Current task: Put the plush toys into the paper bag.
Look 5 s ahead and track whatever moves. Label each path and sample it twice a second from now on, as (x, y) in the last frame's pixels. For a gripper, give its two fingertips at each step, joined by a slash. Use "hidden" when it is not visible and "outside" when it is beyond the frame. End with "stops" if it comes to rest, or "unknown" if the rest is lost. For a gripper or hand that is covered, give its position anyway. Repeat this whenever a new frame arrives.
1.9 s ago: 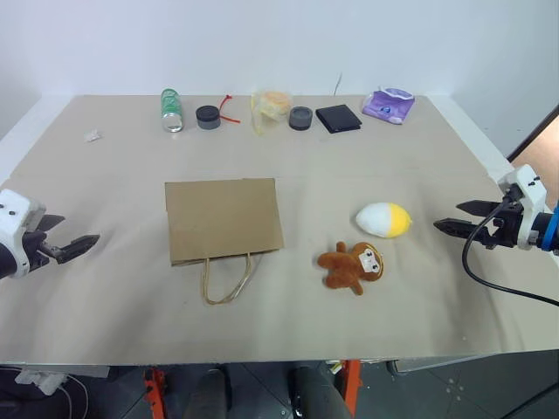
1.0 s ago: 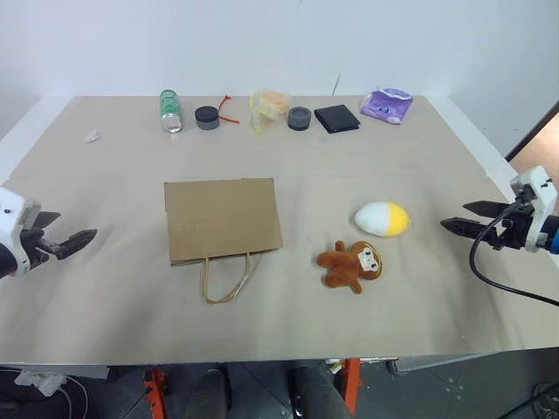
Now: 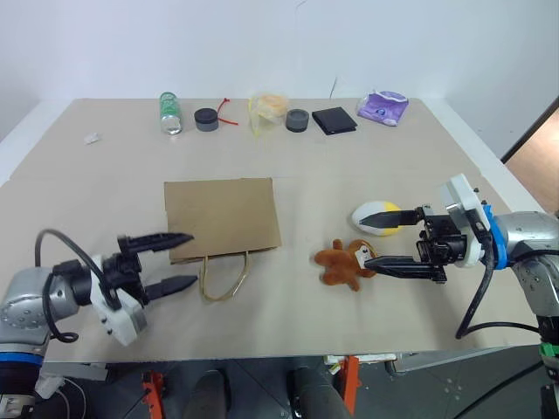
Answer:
brown paper bag: (222, 220) (222, 219) (223, 218) (223, 218) (224, 217) (227, 214) (230, 210) (230, 208) (225, 203) (226, 202) (227, 195)
left gripper: (194, 237)/(197, 278) (203, 247)/(205, 285) (209, 251)/(210, 287) (221, 254)/(221, 280) (231, 251)/(230, 259) (235, 223)/(237, 228) (240, 195)/(243, 198) (219, 156)/(222, 160) (191, 114)/(195, 116) (198, 118)/(201, 121) (206, 133)/(210, 136)
right gripper: (359, 222)/(363, 264) (359, 222)/(361, 264) (359, 223)/(360, 264) (357, 221)/(358, 264) (339, 218)/(340, 255) (296, 218)/(295, 239) (253, 218)/(250, 223) (251, 203)/(242, 227) (254, 203)/(241, 230) (273, 202)/(257, 230) (344, 193)/(326, 219)

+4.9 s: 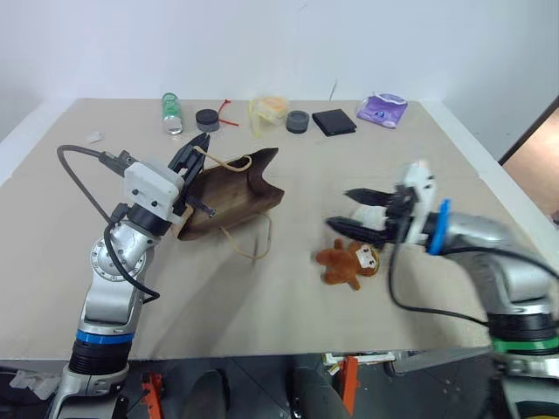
brown monkey plush toy: (348, 263) (341, 233) (335, 202) (269, 191) (228, 195) (230, 193) (233, 195) (233, 195) hidden hidden hidden
white and yellow egg-shaped plush toy: (377, 218) (377, 218) (377, 218) (377, 218) (379, 218) (377, 218) (382, 218) (376, 212) (298, 204) (223, 205) (215, 208)
right gripper: (344, 193)/(326, 221) (342, 192)/(329, 211) (339, 191)/(332, 201) (278, 186)/(272, 194) (240, 188)/(231, 198) (272, 175)/(254, 195) (345, 191)/(329, 206) (365, 198)/(355, 206) (289, 189)/(280, 196) (219, 191)/(211, 201) (241, 206)/(237, 228)

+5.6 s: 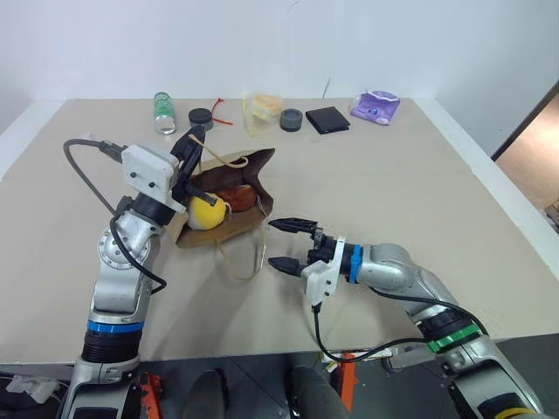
brown paper bag: (224, 196) (221, 192) (245, 187) (257, 192) (261, 195) (261, 196) (256, 193) (248, 190) stops
brown monkey plush toy: (232, 198) (232, 194) hidden (263, 188) (265, 190) (266, 190) hidden hidden hidden hidden hidden
white and yellow egg-shaped plush toy: (205, 211) (202, 206) hidden (249, 202) (253, 202) (254, 202) hidden hidden hidden hidden hidden
left gripper: (201, 125)/(205, 127) (200, 125)/(205, 127) (193, 119)/(197, 121) (205, 136)/(212, 140) (201, 141)/(234, 156) (202, 183)/(231, 206) (208, 196)/(237, 224) (212, 192)/(245, 215) (200, 193)/(237, 216) (202, 193)/(236, 214) (209, 193)/(238, 210)
right gripper: (268, 223)/(267, 260) (253, 227)/(253, 238) (281, 143)/(278, 148) (285, 158)/(278, 175) (303, 142)/(279, 183) (293, 188)/(284, 204) (256, 197)/(253, 201) (242, 193)/(240, 197) (241, 192)/(238, 196) stops

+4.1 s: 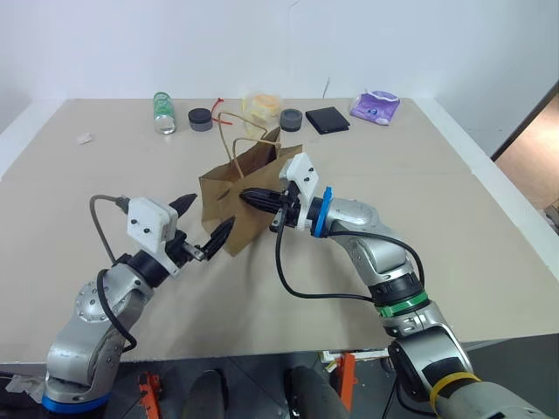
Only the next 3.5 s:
brown paper bag: (250, 191) (250, 191) (250, 191) (253, 196) (257, 221) (261, 246) stops
left gripper: (197, 194)/(235, 216) (203, 193)/(237, 213) (210, 192)/(238, 209) (223, 197)/(236, 207) (222, 220)/(230, 227) (220, 243)/(224, 247) (205, 226)/(211, 242) (183, 201)/(194, 239)
right gripper: (241, 192)/(238, 196) (239, 192)/(237, 195) (238, 191)/(235, 195) (248, 190)/(246, 196) (307, 182)/(308, 202) (366, 175)/(370, 208) (373, 178)/(380, 216) (374, 175)/(378, 211)

